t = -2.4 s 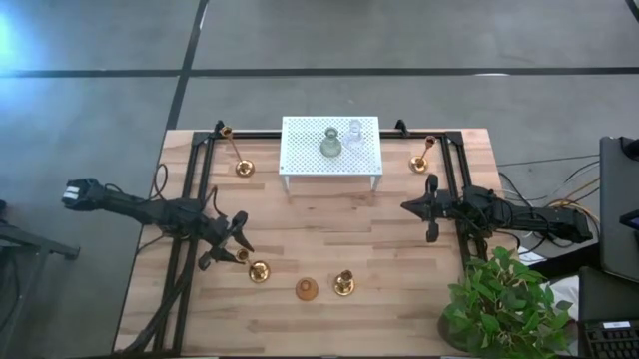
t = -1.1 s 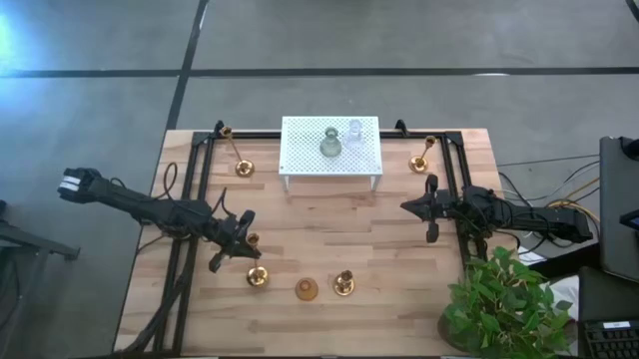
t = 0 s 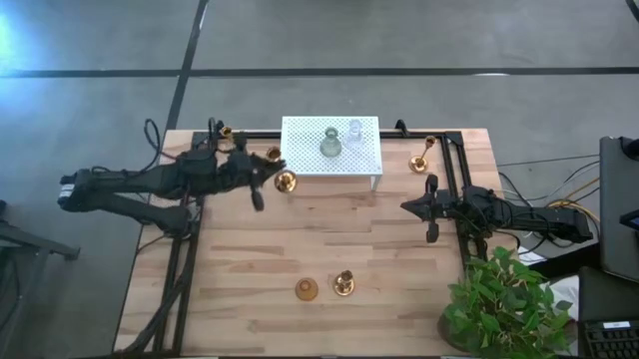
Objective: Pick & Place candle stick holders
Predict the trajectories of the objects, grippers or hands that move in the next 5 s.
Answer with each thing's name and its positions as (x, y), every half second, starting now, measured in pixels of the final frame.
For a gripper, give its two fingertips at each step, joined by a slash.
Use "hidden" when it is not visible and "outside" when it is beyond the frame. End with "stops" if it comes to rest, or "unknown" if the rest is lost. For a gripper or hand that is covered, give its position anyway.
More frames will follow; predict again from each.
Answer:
tall gold candlestick: (282, 174) (289, 149) (291, 133) (295, 119) (296, 106) stops
robot's left gripper: (278, 156)/(278, 158) (286, 131)/(287, 132) (292, 117)/(292, 118) (290, 99)/(291, 100) (295, 89)/(296, 90) (293, 84)/(294, 85) (292, 88)/(293, 89) (293, 90)/(293, 91) (291, 91)/(294, 94) (290, 89)/(294, 93) (282, 88)/(286, 92)

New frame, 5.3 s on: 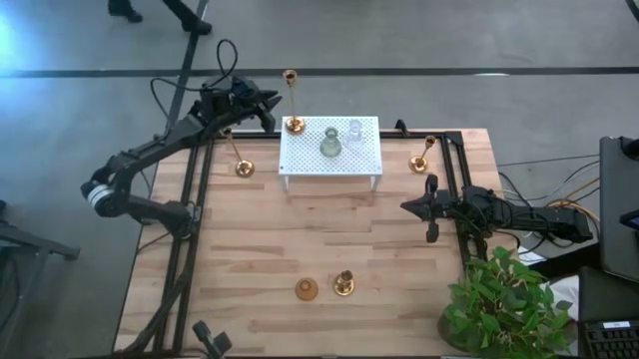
robot's left gripper: (274, 90)/(278, 95) (260, 122)/(261, 128) (231, 156)/(231, 156) (246, 208)/(246, 209) (263, 257)/(263, 257) (276, 273)/(276, 274) (292, 274)/(287, 284) (307, 273)/(301, 289) (310, 283)/(302, 298) (315, 287)/(306, 302) (319, 289)/(310, 303)

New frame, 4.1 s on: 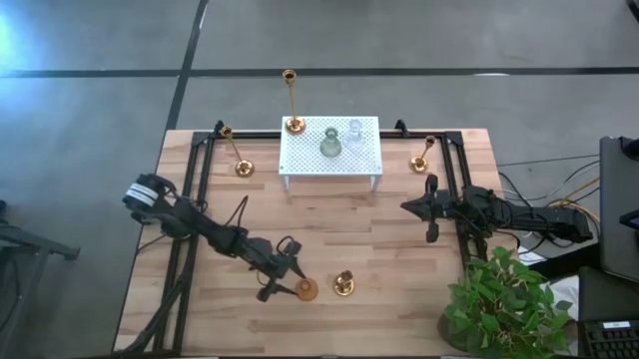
amber glass candle holder: (307, 289) (306, 290) (306, 290) (307, 287) (310, 261) (308, 202) (305, 163) (306, 146) (307, 138) stops
robot's left gripper: (311, 284)/(302, 299) (316, 288)/(307, 302) (318, 291)/(310, 303) (317, 291)/(312, 300) (320, 257)/(317, 266) (311, 188)/(313, 197) (304, 147)/(308, 154) (307, 133)/(312, 139) (308, 123)/(314, 129) stops

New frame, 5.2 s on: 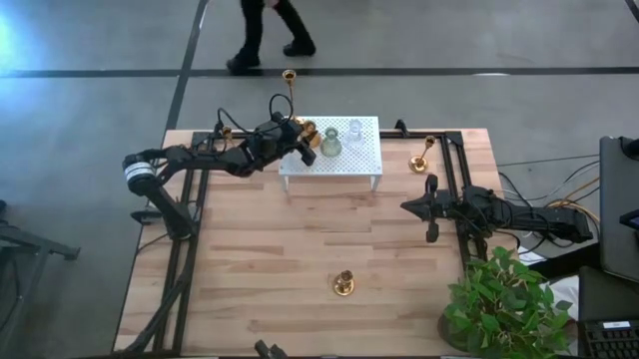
robot's left gripper: (312, 122)/(318, 128) (310, 120)/(319, 130) (305, 122)/(315, 133) (295, 128)/(304, 138) (289, 173)/(290, 186) (302, 247)/(295, 264) (305, 244)/(299, 261) (301, 232)/(297, 249) (278, 196)/(280, 213) (256, 172)/(261, 187) (233, 156)/(243, 167)
robot's right gripper: (400, 206)/(400, 205) (400, 206)/(400, 205) (400, 206)/(400, 205) (400, 206)/(400, 205) (400, 206)/(400, 205) (400, 206)/(400, 205) (400, 206)/(400, 205) (400, 205)/(400, 205) (403, 197)/(403, 197) (409, 176)/(409, 176) (395, 176)/(395, 176)

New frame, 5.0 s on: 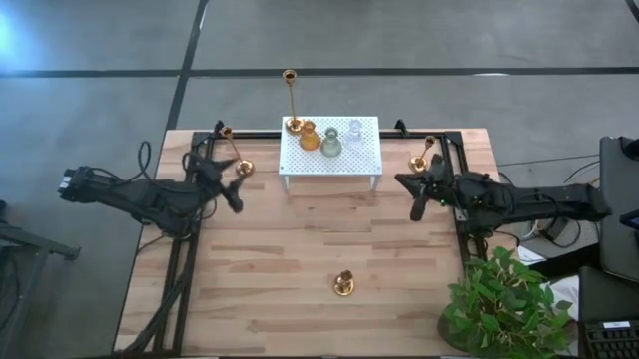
tall gold candlestick: (239, 156) (239, 156) (239, 156) (239, 156) (239, 156) (240, 158) (239, 170) (239, 182) (257, 193) (279, 204) (302, 214)
robot's left gripper: (233, 156)/(243, 167) (210, 152)/(224, 157) (227, 161)/(239, 166) (226, 144)/(236, 148) (233, 140)/(242, 144) (237, 141)/(238, 141) (235, 140)/(235, 141) (233, 161)/(234, 162) (235, 194)/(235, 195) (273, 211)/(273, 213) (300, 204)/(300, 206)
robot's right gripper: (395, 176)/(395, 176) (390, 178)/(390, 178) (392, 174)/(392, 174) (393, 173)/(393, 173) (393, 172)/(393, 172) (393, 172)/(393, 172) (393, 172)/(393, 172) (393, 173)/(393, 173) (394, 172)/(394, 172) (383, 184)/(383, 184) (359, 205)/(359, 205)

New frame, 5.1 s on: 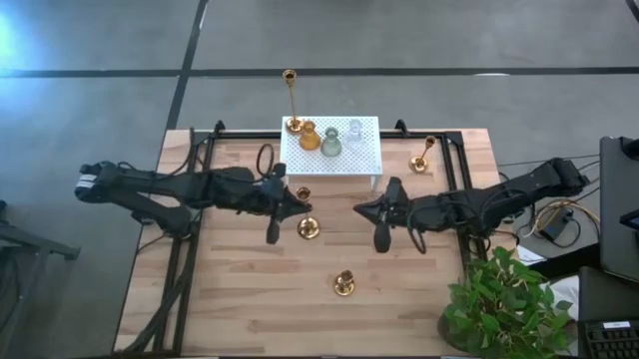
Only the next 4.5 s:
tall gold candlestick: (307, 216) (316, 213) (326, 209) (327, 210) (328, 210) (329, 211) (329, 208) (345, 199) (382, 174) (414, 145)
robot's left gripper: (305, 201)/(305, 203) (321, 196)/(321, 198) (324, 193)/(324, 194) (324, 193)/(324, 194) (324, 193)/(324, 194) (326, 195)/(326, 197) (328, 193)/(326, 202) (315, 171)/(316, 191) (272, 144)/(278, 165) (237, 142)/(245, 159)
robot's right gripper: (355, 207)/(355, 207) (341, 207)/(342, 205) (332, 212)/(336, 202) (329, 206)/(331, 200) (327, 206)/(328, 201) (327, 204)/(327, 203) (327, 202)/(327, 202) (335, 196)/(335, 196) (400, 161)/(400, 161) (415, 141)/(415, 141)

